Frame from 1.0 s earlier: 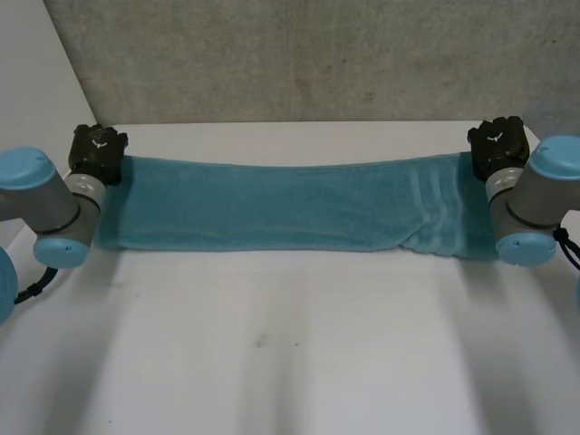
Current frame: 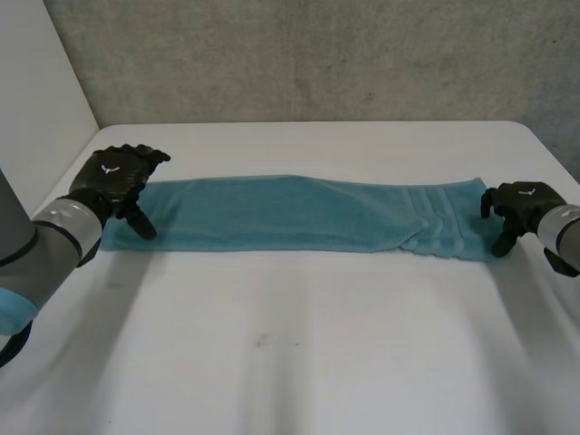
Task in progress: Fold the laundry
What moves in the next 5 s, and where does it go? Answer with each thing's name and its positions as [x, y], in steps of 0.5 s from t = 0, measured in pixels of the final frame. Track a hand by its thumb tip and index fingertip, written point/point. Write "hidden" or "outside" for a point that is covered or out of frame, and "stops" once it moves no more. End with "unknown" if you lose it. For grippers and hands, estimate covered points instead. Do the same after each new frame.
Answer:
teal towel: [297, 216] [376, 226] [365, 227] [333, 226] [327, 227] [323, 228] [330, 227] [330, 227] [332, 226] [288, 228] [288, 228]
left robot hand: [151, 236]/[169, 158] [154, 240]/[171, 162] [153, 240]/[170, 162] [172, 237]/[191, 159] [206, 232]/[230, 156] [225, 230]/[251, 155] [185, 240]/[208, 160] [188, 245]/[212, 166] [188, 246]/[211, 167] [190, 226]/[211, 145] [249, 217]/[262, 144]
right robot hand: [497, 254]/[485, 216] outside [320, 126]/[306, 109] [347, 159]/[335, 141] [392, 214]/[384, 195] [425, 259]/[419, 235] [414, 265]/[404, 220] [443, 258]/[436, 220] [441, 216]/[436, 197] [254, 228]/[235, 197] [321, 220]/[301, 151]

